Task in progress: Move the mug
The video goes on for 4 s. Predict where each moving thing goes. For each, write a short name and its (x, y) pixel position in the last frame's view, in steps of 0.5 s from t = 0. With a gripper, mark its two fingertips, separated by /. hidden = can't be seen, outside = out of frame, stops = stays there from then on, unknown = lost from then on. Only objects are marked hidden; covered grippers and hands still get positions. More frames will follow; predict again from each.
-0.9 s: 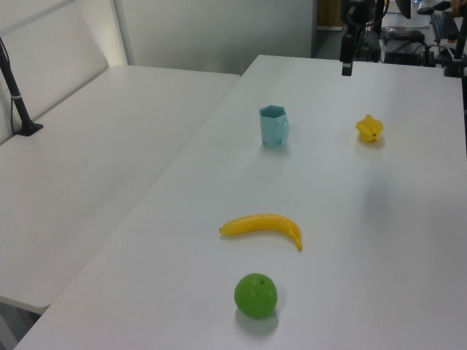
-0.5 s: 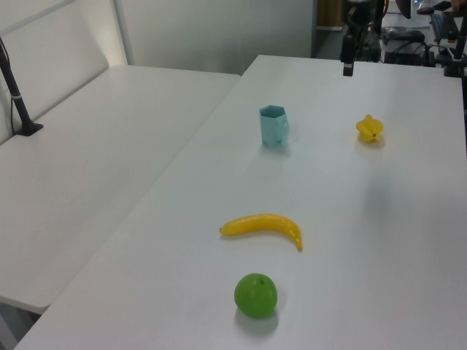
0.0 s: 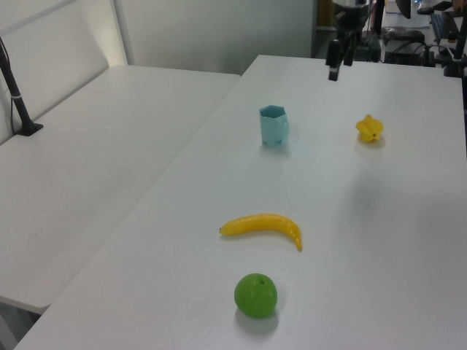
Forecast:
light blue hexagonal mug: (274, 126) (274, 126) (274, 126) (274, 124) (276, 129) (289, 150) (302, 159) stops
black two-finger robot gripper: (333, 79)/(348, 65) (296, 117)/(320, 108) (279, 141)/(301, 135) (281, 138)/(289, 135) (285, 143)/(292, 140) (303, 164)/(307, 159) (316, 173)/(319, 167) (314, 162)/(324, 144) (322, 119)/(336, 97)

